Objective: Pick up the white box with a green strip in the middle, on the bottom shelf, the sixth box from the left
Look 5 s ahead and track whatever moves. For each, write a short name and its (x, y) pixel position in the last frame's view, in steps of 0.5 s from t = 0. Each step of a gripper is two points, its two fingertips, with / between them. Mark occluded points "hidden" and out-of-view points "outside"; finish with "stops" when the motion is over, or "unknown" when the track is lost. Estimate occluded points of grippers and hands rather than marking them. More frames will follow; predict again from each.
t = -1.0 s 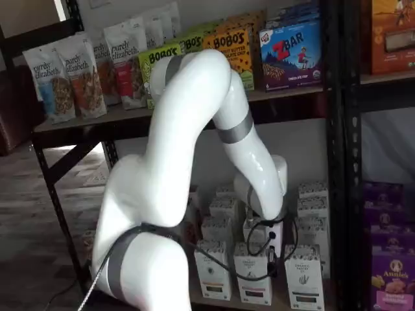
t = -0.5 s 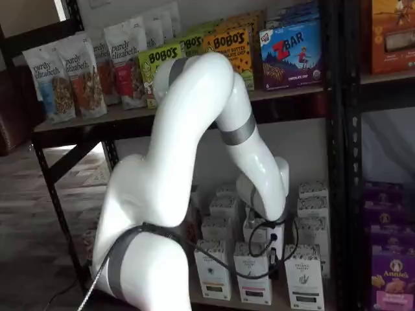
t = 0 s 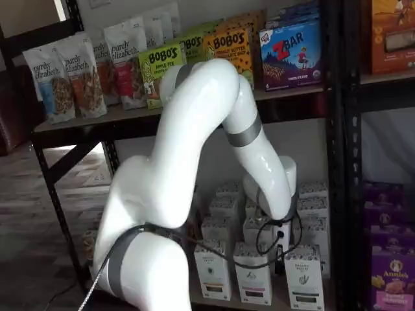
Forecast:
gripper: (280, 271)/(282, 247) (287, 264)/(288, 241) (294, 260)/(294, 237) (298, 261)/(299, 239) (301, 263)/(301, 243) (300, 267)/(300, 247) (298, 268)/(298, 250) (295, 267)/(296, 252) (296, 266)/(296, 252) (296, 265)/(297, 251) (294, 268)/(294, 254)

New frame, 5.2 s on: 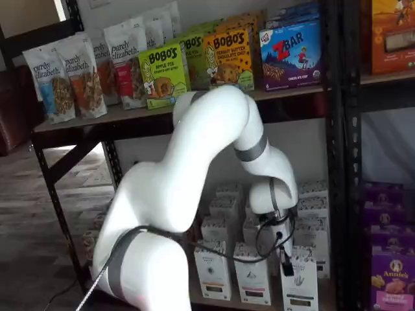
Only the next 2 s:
white box with green strip: (300, 280) (291, 283) (279, 284) (263, 278) (244, 266)
gripper: (290, 269)/(291, 255) (282, 272)/(283, 257) (268, 273)/(270, 257) (254, 268)/(256, 251) (234, 256)/(238, 239)

